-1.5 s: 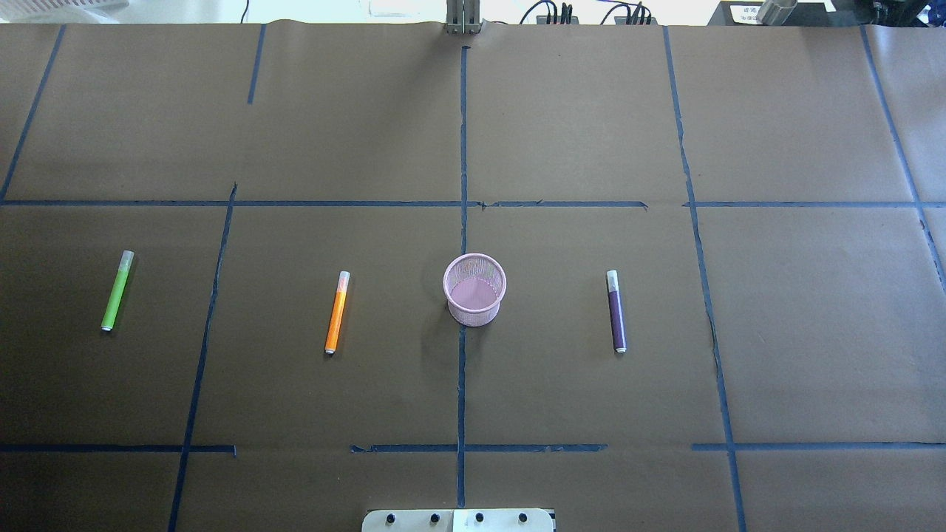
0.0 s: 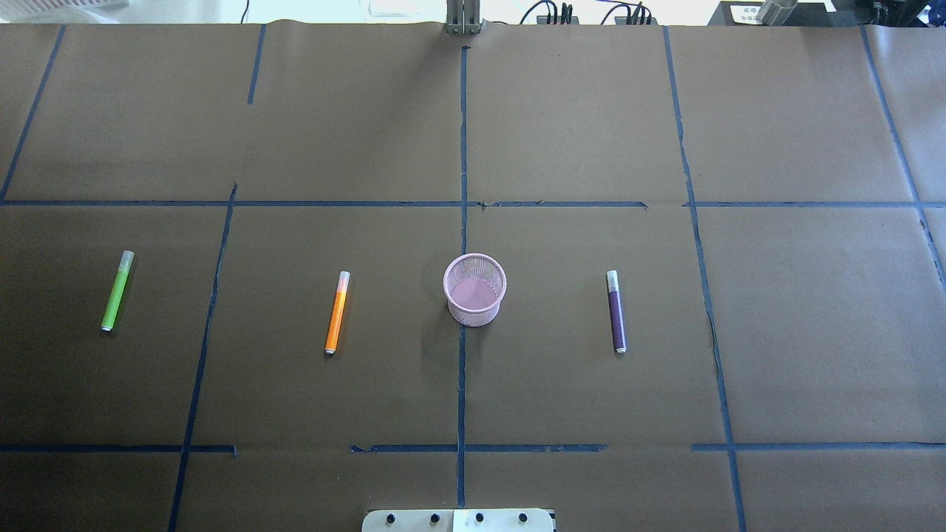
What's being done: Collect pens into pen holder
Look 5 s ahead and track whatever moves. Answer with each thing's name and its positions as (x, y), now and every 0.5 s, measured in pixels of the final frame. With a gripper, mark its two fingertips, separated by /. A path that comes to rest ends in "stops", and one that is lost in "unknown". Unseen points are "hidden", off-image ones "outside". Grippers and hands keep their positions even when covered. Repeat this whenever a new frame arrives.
green pen: (117, 291) (117, 291) (117, 291) (117, 291) (117, 291) (117, 291) (120, 286) (133, 264) (156, 240) (235, 223) (329, 224)
robot's left gripper: outside outside/(16, 237) (64, 261)/(117, 267) (95, 266)/(146, 274) (96, 273)/(147, 280) (91, 276)/(142, 283) (107, 279)/(129, 282) (119, 271)/(128, 272) (157, 224)/(167, 227) (252, 194)/(262, 197) (363, 209)/(373, 208)

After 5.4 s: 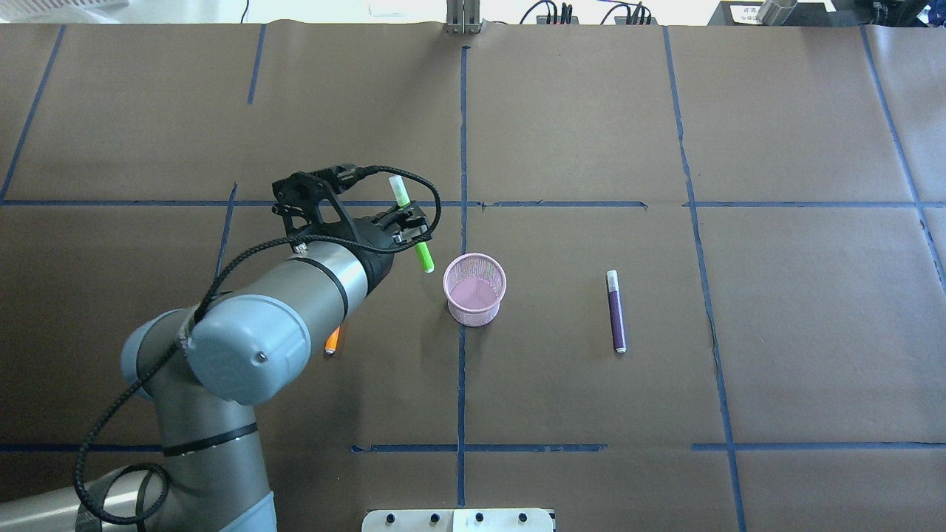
green pen: (412, 225) (448, 228) (464, 236) (470, 265) (472, 281) stops
robot's left gripper: (404, 210)/(414, 208) (452, 220)/(463, 218) (457, 230)/(467, 229) (453, 254)/(482, 252) (451, 267)/(512, 265) (419, 263)/(482, 262) (356, 257)/(421, 262) (277, 249)/(342, 260) (263, 251)/(328, 263) stops

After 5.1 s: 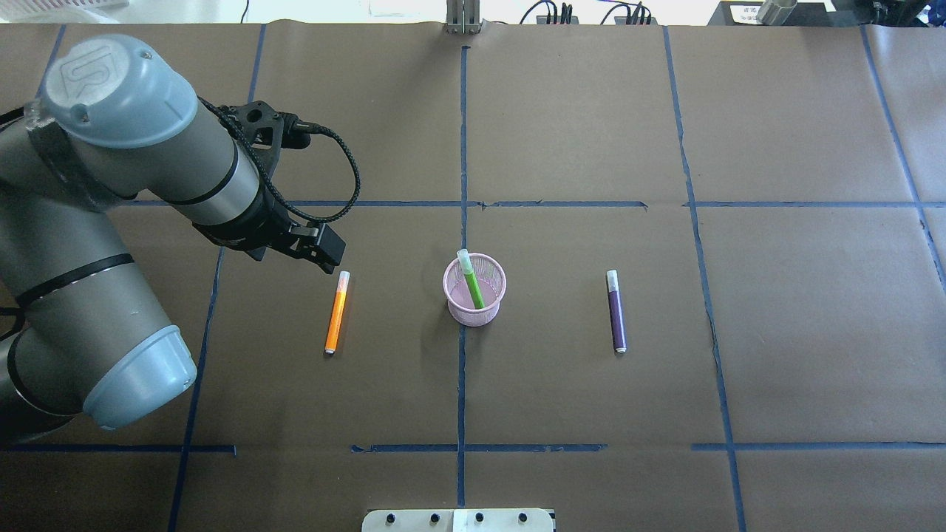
yellow pen: hidden hidden hidden hidden hidden hidden hidden (896, 188) (792, 145) (703, 145) (544, 157)
robot's left gripper: (265, 255)/(330, 267) (265, 256)/(330, 268) (265, 256)/(330, 268) (266, 256)/(330, 268) (266, 255)/(330, 267) (266, 256)/(330, 268) (265, 256)/(329, 268) (265, 256)/(329, 268) (266, 256)/(331, 267) (264, 254)/(328, 266) (220, 238)/(287, 239)
robot's right gripper: outside outside outside outside outside outside outside (896, 193)/(904, 191) (772, 138)/(780, 135) (629, 144)/(638, 141) (526, 148)/(536, 146)

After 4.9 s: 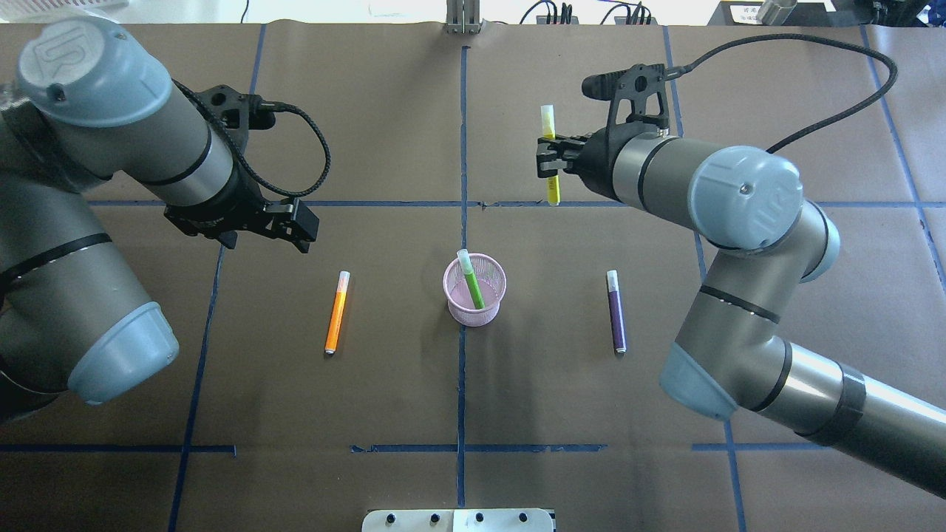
yellow pen: (551, 155) (498, 170) (482, 231) (478, 257) (482, 260) (483, 265) (476, 278) stops
robot's left gripper: (228, 241)/(295, 243) (192, 235)/(261, 234) (192, 236)/(260, 234) (193, 236)/(261, 234) (193, 236)/(262, 235) (193, 236)/(261, 235) (194, 237)/(262, 235) (215, 248)/(282, 246) (259, 275)/(322, 276) (292, 282)/(347, 283) (308, 287)/(353, 289)
robot's right gripper: (536, 147)/(546, 144) (467, 181)/(479, 180) (457, 244)/(468, 241) (475, 243)/(486, 240) (477, 247)/(488, 244) (476, 253)/(487, 250) (449, 257)/(498, 249) (453, 241)/(513, 233) (523, 215)/(583, 213) (597, 205)/(656, 202) (611, 208)/(671, 205)

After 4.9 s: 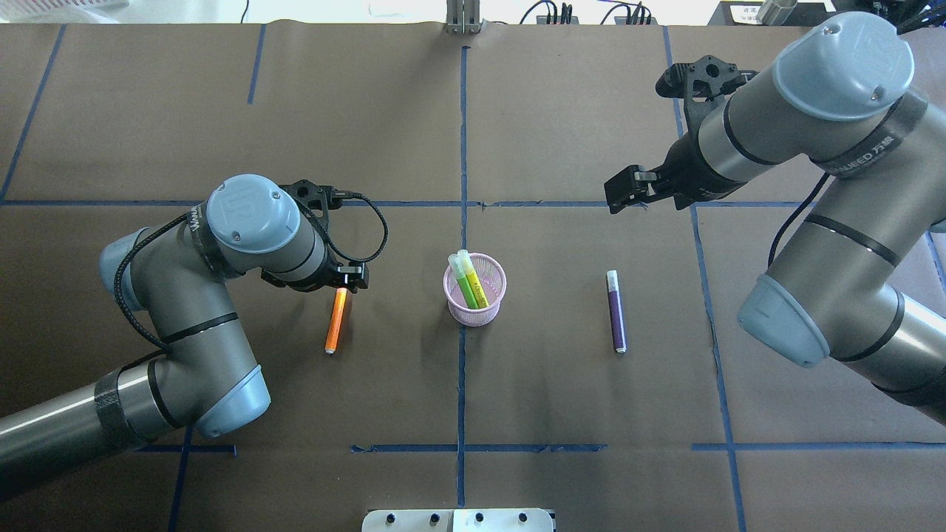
orange pen: (337, 312) (337, 312) (337, 312) (337, 312) (339, 311) (358, 282) (389, 234) (431, 212) (458, 227) (476, 247) (485, 273)
robot's left gripper: (306, 287)/(354, 288) (317, 294)/(354, 296) (318, 299)/(354, 300) (319, 301)/(353, 302) (332, 302)/(342, 303) (343, 286)/(353, 286) (384, 223)/(395, 224) (432, 197)/(443, 198) (462, 222)/(473, 224) (473, 233)/(484, 235) (469, 244)/(495, 248)

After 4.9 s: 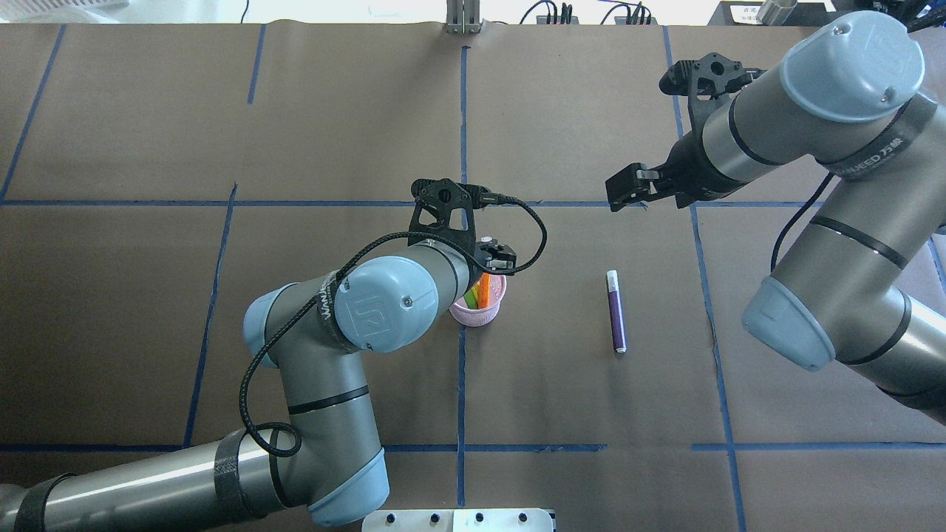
robot's left gripper: (471, 243)/(492, 247) (463, 247)/(516, 256) (454, 241)/(513, 254) (397, 235)/(457, 244) (301, 246)/(365, 250) (258, 251)/(323, 253) stops
robot's right gripper: (612, 206)/(672, 203) (612, 207)/(672, 204) (612, 207)/(672, 204) (615, 211)/(674, 208) (608, 236)/(668, 235) (586, 282)/(642, 281) (587, 310)/(634, 307) (602, 313)/(628, 311) (606, 315)/(630, 313) (606, 315)/(626, 314) (606, 310)/(617, 310)

